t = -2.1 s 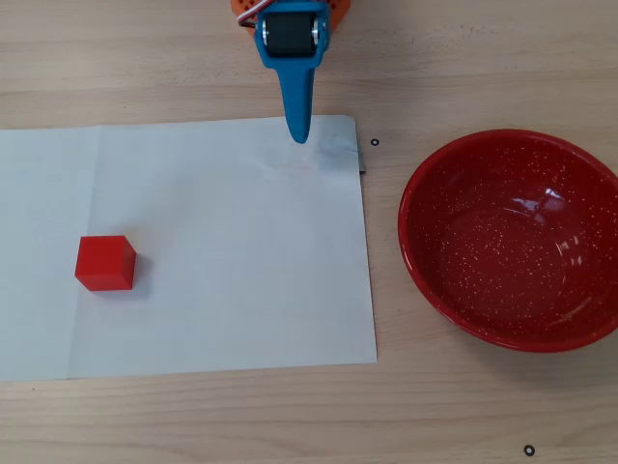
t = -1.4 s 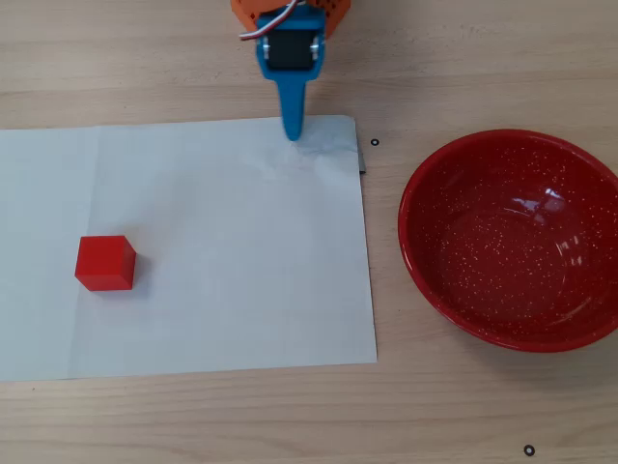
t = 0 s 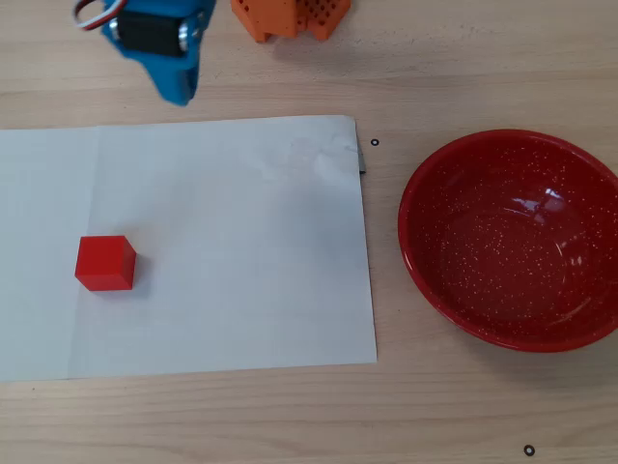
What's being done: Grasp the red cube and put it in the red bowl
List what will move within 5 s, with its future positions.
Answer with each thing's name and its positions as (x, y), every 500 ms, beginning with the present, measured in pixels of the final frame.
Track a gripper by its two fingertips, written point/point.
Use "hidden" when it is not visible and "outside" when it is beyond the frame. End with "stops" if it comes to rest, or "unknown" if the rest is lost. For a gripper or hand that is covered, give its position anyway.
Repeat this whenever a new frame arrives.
red cube: (105, 263) (105, 263) (105, 263) (105, 263) (105, 263) (105, 263) (105, 263) (105, 263) (107, 251) (87, 243) (125, 189)
blue gripper: (182, 103)/(186, 97) (145, 173)/(153, 136) (109, 243)/(119, 176) (72, 312)/(85, 216) (83, 328)/(92, 223) (94, 345)/(99, 231) (102, 333)/(103, 232) (109, 313)/(106, 232) (107, 284)/(105, 225) (84, 277)/(86, 217) (123, 228)/(127, 165)

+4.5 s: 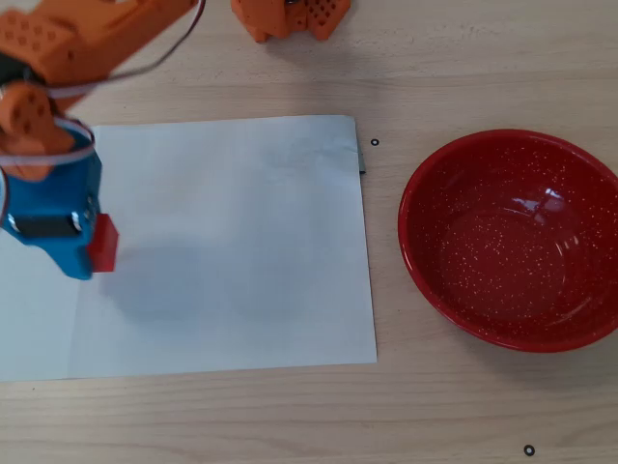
red cube: (87, 243) (125, 189) (276, 157) (442, 137) (515, 201) (493, 275) (488, 254) stops
blue gripper: (84, 277)/(86, 217) (123, 228)/(127, 165) (285, 194)/(276, 134) (464, 175)/(431, 123) (565, 186)/(505, 147) (525, 172)/(482, 150) (399, 102)/(396, 97) (314, 81)/(314, 75) (284, 130)/(284, 123) (289, 153)/(289, 146) (293, 148)/(293, 141)

